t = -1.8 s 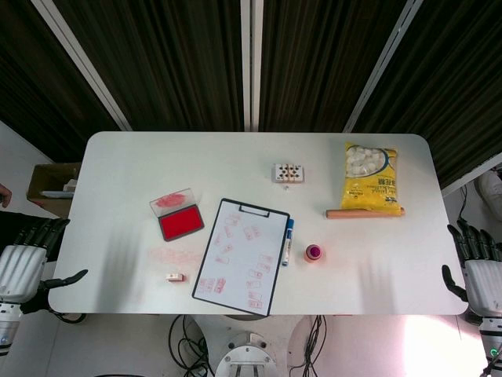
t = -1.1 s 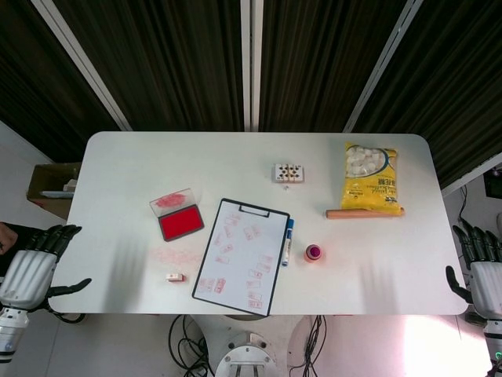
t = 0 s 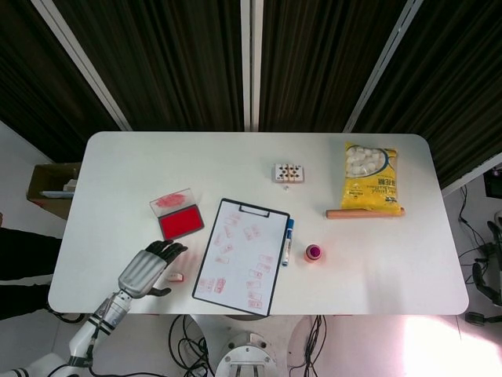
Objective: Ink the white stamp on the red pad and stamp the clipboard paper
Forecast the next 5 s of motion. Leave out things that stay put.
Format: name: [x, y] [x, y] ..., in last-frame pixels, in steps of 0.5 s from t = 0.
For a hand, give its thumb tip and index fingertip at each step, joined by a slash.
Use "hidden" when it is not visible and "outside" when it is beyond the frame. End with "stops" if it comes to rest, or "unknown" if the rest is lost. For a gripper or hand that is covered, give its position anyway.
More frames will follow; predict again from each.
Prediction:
small white stamp: [175, 277] [175, 276] [174, 275] [174, 275] [174, 275] [174, 275] [174, 274] [173, 271] [171, 269] [179, 254] [181, 233]
left robot hand: [170, 290]/[187, 248] [175, 280]/[191, 240] [173, 279]/[188, 242] [171, 280]/[183, 250] [169, 282]/[179, 261] [171, 280]/[178, 265] [174, 278]/[179, 268] [174, 275]/[177, 267] [175, 273]/[177, 265] [180, 258]/[181, 249] [184, 237]/[184, 227]
right robot hand: [476, 264]/[488, 222] [473, 263]/[486, 221] [470, 264]/[482, 222] [468, 265]/[479, 224] [465, 267]/[475, 225] [463, 267]/[472, 226] stops

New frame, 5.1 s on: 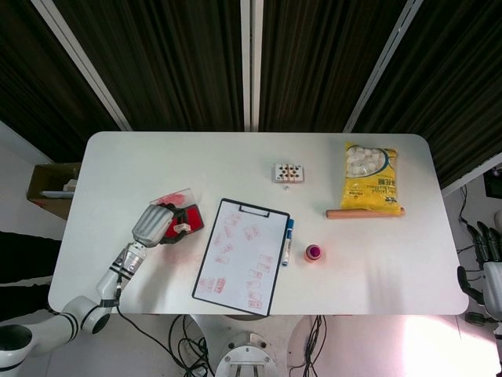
small white stamp: [182, 229] [177, 221] [177, 222] [178, 223] [195, 231] [223, 249] [235, 255] [236, 254] [234, 254] [232, 246] [173, 238]
left robot hand: [185, 232]/[185, 222] [180, 225]/[180, 216] [180, 226]/[180, 217] [182, 227]/[180, 217] [198, 235]/[197, 226] [226, 253]/[227, 243] [238, 259]/[239, 251] [239, 258]/[241, 250] [236, 258]/[237, 249] [235, 251]/[235, 240] [176, 243]/[174, 232]

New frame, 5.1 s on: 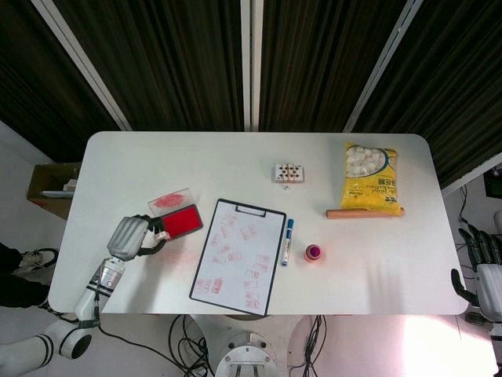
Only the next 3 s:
small white stamp: [162, 236] [155, 247] [156, 250] stops
left robot hand: [165, 241]/[162, 231] [157, 251]/[154, 240] [159, 254]/[157, 243] [159, 255]/[158, 243] [157, 256]/[159, 242] [138, 251]/[135, 226] [111, 243]/[101, 207]

